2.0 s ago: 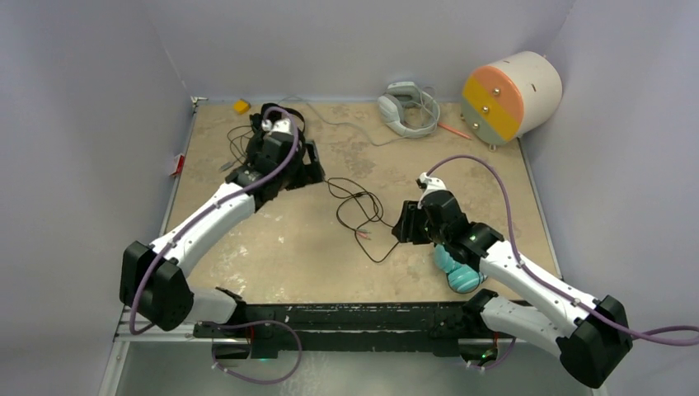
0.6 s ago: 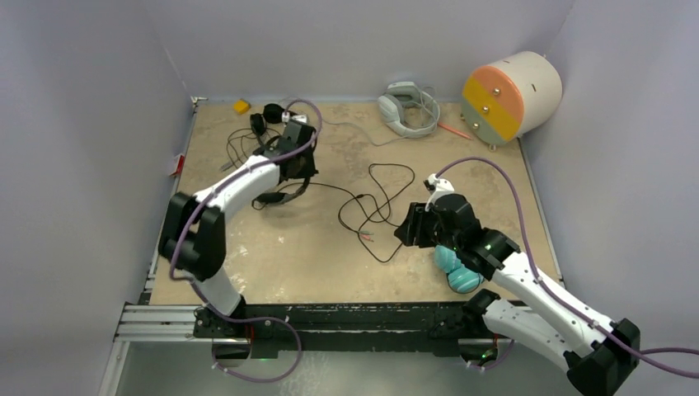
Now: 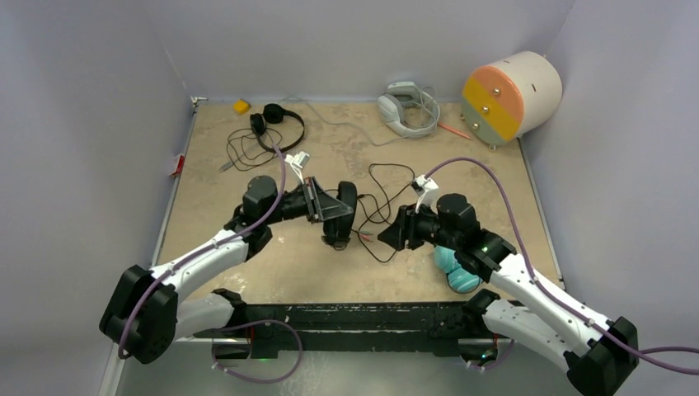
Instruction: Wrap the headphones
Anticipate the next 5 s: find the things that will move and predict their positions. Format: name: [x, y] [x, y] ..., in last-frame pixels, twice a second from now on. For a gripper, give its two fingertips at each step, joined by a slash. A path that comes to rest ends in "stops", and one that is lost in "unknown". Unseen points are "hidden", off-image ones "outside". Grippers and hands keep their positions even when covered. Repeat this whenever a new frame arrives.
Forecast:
large black wired headset: [341, 216] [349, 222] [355, 224] [362, 228] [369, 232] [363, 235] [357, 238] [353, 239] stops
robot's left gripper: [351, 208]/[352, 208] [351, 217]/[351, 217] [347, 217]/[347, 217] [345, 215]/[348, 214] [304, 217]/[329, 209] [298, 228]/[325, 220] [310, 238]/[337, 238] [309, 234]/[336, 236] [310, 236]/[336, 240] [319, 232]/[336, 236] [322, 235]/[330, 236]
robot's right gripper: [378, 236]/[389, 231] [360, 245]/[370, 232] [336, 250]/[342, 235] [341, 239]/[342, 237] [350, 250]/[352, 248] [347, 256]/[364, 238] [374, 245]/[397, 236] [371, 236]/[387, 230] [374, 233]/[381, 230] stops

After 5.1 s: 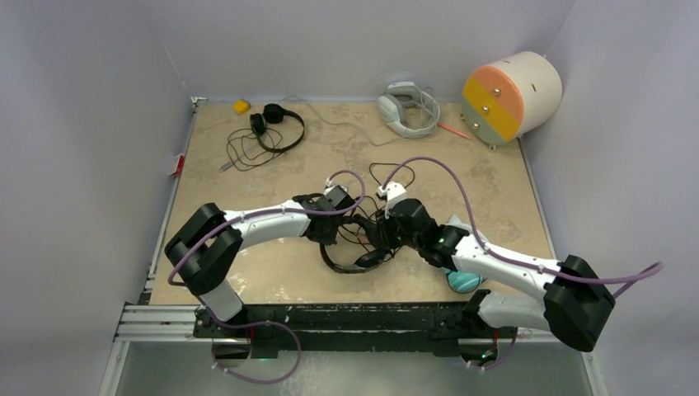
large black wired headset: [354, 243] [326, 208] [316, 183] [321, 176] [327, 170] [333, 152] [322, 141] [315, 152] [321, 158] [328, 164] [312, 147]
robot's left gripper: [323, 238]/[326, 239] [302, 206]/[305, 207] [282, 180]/[284, 180] [282, 172]/[285, 172] [311, 176]/[313, 176] [321, 168]/[323, 167] [305, 161]/[306, 160] [292, 179]/[293, 178] [297, 188]/[299, 187] [313, 188]/[315, 187] [297, 167]/[299, 166]
robot's right gripper: [375, 235]/[381, 232] [376, 224]/[399, 211] [364, 227]/[386, 208] [336, 232]/[350, 209] [325, 224]/[326, 218] [317, 250]/[317, 250] [318, 255]/[321, 246] [346, 223]/[363, 199] [332, 211]/[343, 197] [319, 223]/[319, 223] [307, 250]/[307, 249]

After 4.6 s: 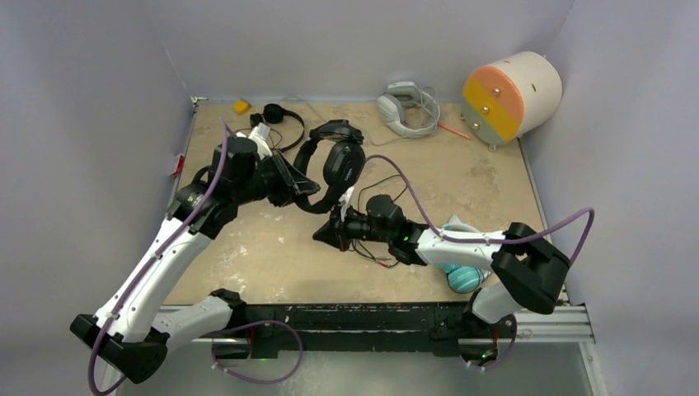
large black wired headset: [331, 164] [305, 140] [292, 146] [302, 174] [315, 169] [324, 169] [332, 171] [327, 188] [334, 216] [340, 232] [342, 239]
robot's left gripper: [317, 187]/[319, 186] [287, 162]/[289, 160] [261, 166]/[263, 165] [265, 181]/[267, 181] [285, 180]/[287, 180] [300, 180]/[303, 179] [308, 177]/[311, 177] [293, 196]/[295, 196] [300, 209]/[302, 209] [310, 227]/[312, 228] [315, 228]/[317, 229]
robot's right gripper: [313, 235]/[313, 235] [304, 256]/[304, 256] [310, 254]/[310, 254] [325, 225]/[325, 225] [347, 234]/[347, 234] [355, 236]/[355, 236] [331, 233]/[331, 233] [341, 211]/[341, 211] [353, 196]/[353, 195] [360, 182]/[361, 180] [381, 169]/[383, 168]

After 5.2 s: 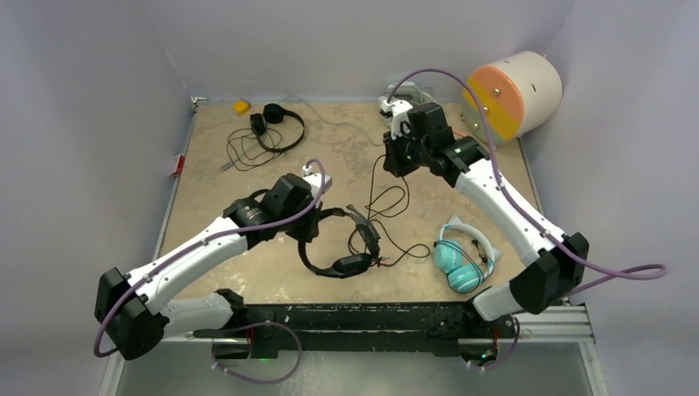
large black wired headset: [341, 242] [346, 250] [353, 248] [354, 232] [346, 204] [343, 176] [342, 157] [330, 141] [338, 142] [342, 144] [346, 148]
robot's left gripper: [316, 232]/[318, 233] [324, 241]/[326, 242] [328, 236]/[330, 237] [330, 223]/[332, 224] [320, 203]/[323, 203] [313, 172]/[315, 172] [310, 161]/[313, 161] [288, 145]/[291, 144] [295, 141]/[298, 141] [310, 139]/[313, 139] [314, 138]/[317, 139]
robot's right gripper: [384, 167]/[385, 166] [376, 174]/[377, 174] [377, 171]/[377, 171] [379, 186]/[379, 186] [374, 200]/[374, 200] [352, 219]/[355, 217] [350, 224]/[351, 223] [346, 238]/[346, 238] [342, 230]/[343, 227] [338, 215]/[341, 208] [340, 204]/[351, 192]

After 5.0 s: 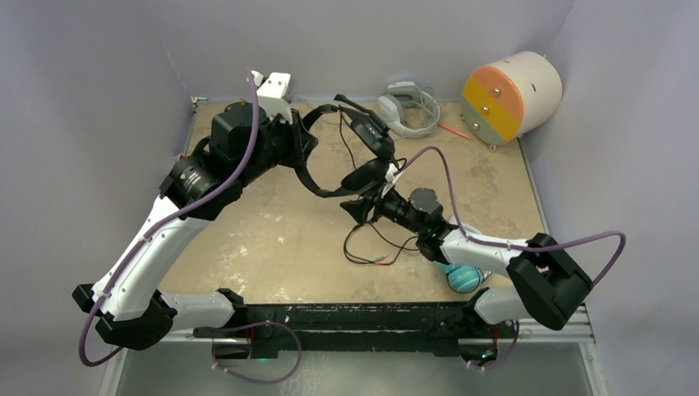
large black wired headset: [346, 149] [349, 151] [348, 144] [339, 134] [329, 124] [319, 115] [317, 161] [326, 200] [326, 201] [320, 200] [327, 210]
robot's left gripper: [314, 138]/[317, 139] [319, 140]/[321, 141] [316, 136]/[319, 137] [302, 119]/[305, 119] [282, 116]/[285, 116] [274, 117]/[277, 117] [284, 159]/[287, 159] [290, 182]/[292, 184] [286, 183]/[288, 184] [276, 183]/[278, 184] [301, 195]/[303, 197]
robot's right gripper: [341, 202]/[353, 189] [346, 195]/[366, 181] [345, 186]/[350, 182] [333, 205]/[333, 205] [335, 219]/[335, 219] [343, 244]/[343, 244] [337, 209]/[337, 209] [363, 183]/[363, 182] [366, 180]/[366, 179] [369, 184]/[370, 183] [364, 172]/[365, 171]

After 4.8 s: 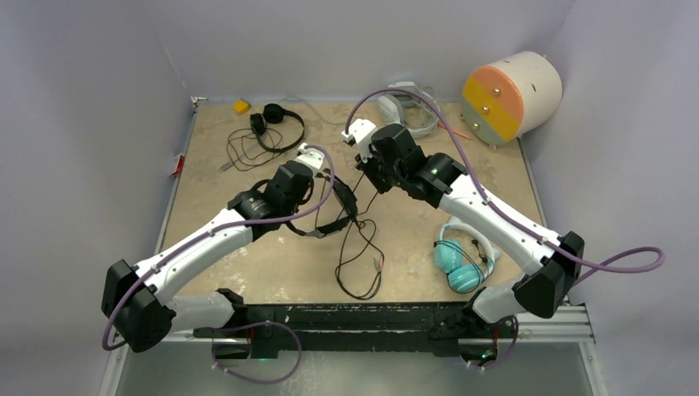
large black wired headset: [322, 203] [336, 219] [345, 227] [349, 213] [349, 182] [350, 152] [344, 129] [340, 132] [318, 118] [311, 145] [318, 181]
robot's left gripper: [286, 188]/[288, 189] [319, 208]/[321, 210] [323, 212]/[325, 214] [334, 202]/[336, 204] [326, 178]/[328, 178] [322, 161]/[325, 160] [315, 138]/[318, 138] [314, 145]/[317, 145] [281, 125]/[283, 124] [273, 145]/[276, 145] [281, 176]/[283, 177]
robot's right gripper: [371, 175]/[372, 174] [358, 174]/[359, 172] [369, 184]/[370, 183] [355, 187]/[359, 183] [337, 201]/[350, 184] [322, 232]/[332, 219] [319, 240]/[326, 231] [318, 232]/[318, 232] [341, 255]/[341, 255] [345, 232]/[345, 232] [351, 173]/[351, 173]

